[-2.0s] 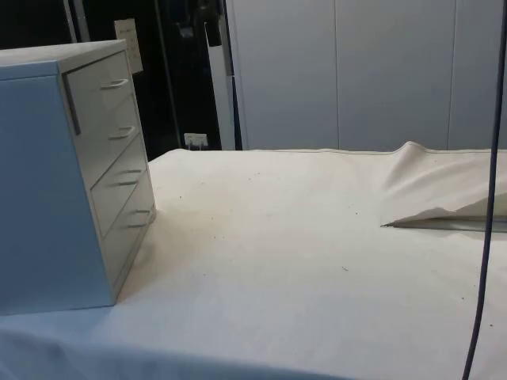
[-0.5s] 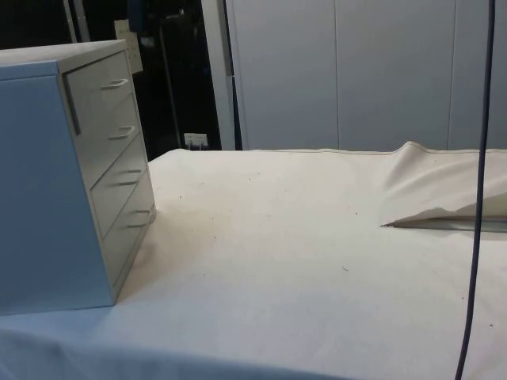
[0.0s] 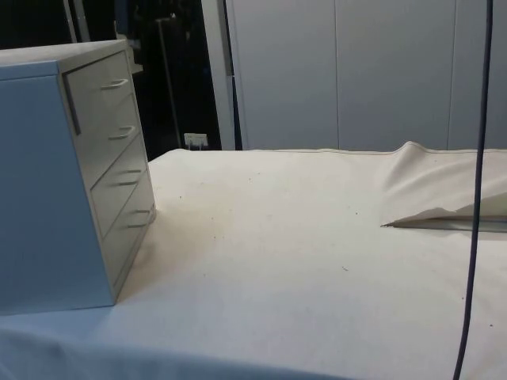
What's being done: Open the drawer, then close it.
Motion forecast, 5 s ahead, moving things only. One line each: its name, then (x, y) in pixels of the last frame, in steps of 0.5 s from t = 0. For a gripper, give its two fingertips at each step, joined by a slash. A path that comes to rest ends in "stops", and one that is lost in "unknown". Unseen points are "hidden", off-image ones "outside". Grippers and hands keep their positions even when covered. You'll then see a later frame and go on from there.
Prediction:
black two-finger gripper: (137, 64)/(184, 57) (132, 72)/(180, 66) (126, 71)/(175, 67) (116, 71)/(168, 69) (120, 78)/(175, 75) (127, 80)/(182, 80) (125, 77)/(181, 79) (120, 71)/(177, 75) (119, 70)/(176, 75) (116, 75)/(175, 81) (120, 78)/(178, 86)

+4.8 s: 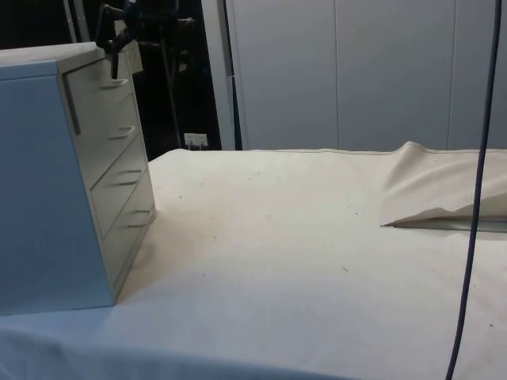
black two-finger gripper: (114, 78)/(173, 85) (128, 78)/(187, 86) (135, 78)/(193, 87) (138, 78)/(196, 88) (131, 76)/(188, 87) (121, 74)/(178, 89) (116, 76)/(173, 94) (120, 79)/(177, 99) (122, 81)/(180, 102) (125, 80)/(184, 102) (133, 72)/(191, 96)

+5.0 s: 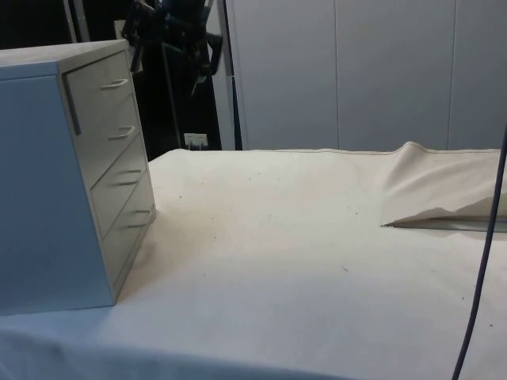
white top drawer: (41, 96) (41, 96) (41, 96) (41, 96) (41, 96) (40, 96) (42, 96) (45, 95) (48, 95) (57, 94) (67, 94)
black two-finger gripper: (133, 72)/(191, 96) (127, 70)/(183, 94) (119, 72)/(174, 98) (117, 79)/(171, 105) (112, 84)/(169, 110) (112, 88)/(170, 113) (118, 91)/(168, 113) (122, 94)/(153, 107) (127, 97)/(138, 102) (136, 95)/(144, 99) (147, 96)/(155, 99)

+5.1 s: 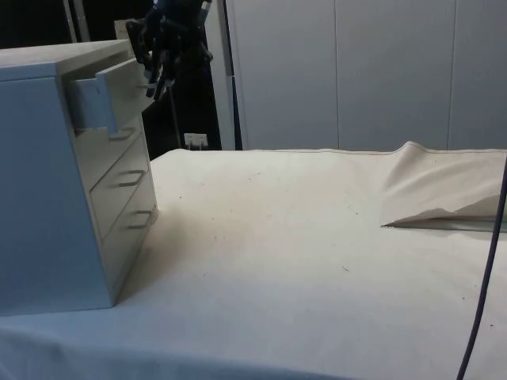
white top drawer: (69, 93) (81, 92) (93, 91) (107, 90) (122, 89) (138, 89) (143, 88) (145, 96) (144, 109) stops
black two-finger gripper: (149, 97)/(157, 100) (161, 94)/(169, 98) (173, 92)/(182, 96) (187, 91)/(196, 95) (204, 89)/(212, 93) (223, 90)/(231, 94) (228, 90)/(236, 94) (227, 87)/(245, 95) (222, 86)/(260, 102) (227, 93)/(277, 114) (236, 106)/(292, 129)

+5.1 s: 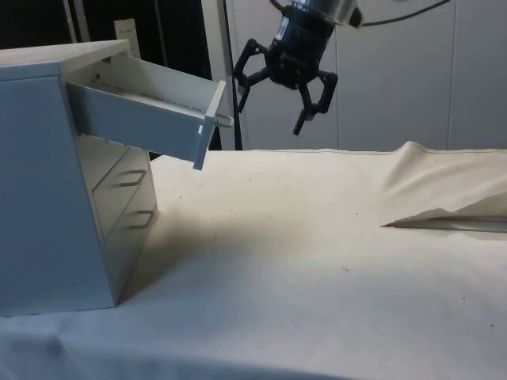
white top drawer: (144, 109) (144, 109) (144, 109) (144, 109) (144, 109) (143, 110) (140, 109) (134, 103) (124, 96) (104, 94) (84, 92)
black two-finger gripper: (239, 112)/(295, 135) (248, 131)/(278, 144) (257, 136)/(262, 138) (246, 130)/(251, 133) (235, 124)/(239, 127) (223, 118)/(227, 121) (216, 114)/(221, 117) (209, 107)/(213, 110) (198, 91)/(203, 94) (176, 80)/(181, 84) (154, 70)/(158, 74)

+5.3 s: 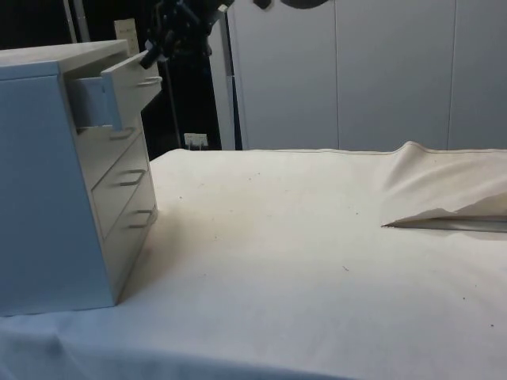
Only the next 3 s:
white top drawer: (74, 91) (60, 93) (47, 95) stops
black two-finger gripper: (142, 64)/(147, 68) (132, 62)/(137, 66) (123, 61)/(128, 65) (125, 58)/(130, 62) (131, 55)/(135, 59) (149, 66)/(154, 70) (143, 60)/(168, 78)

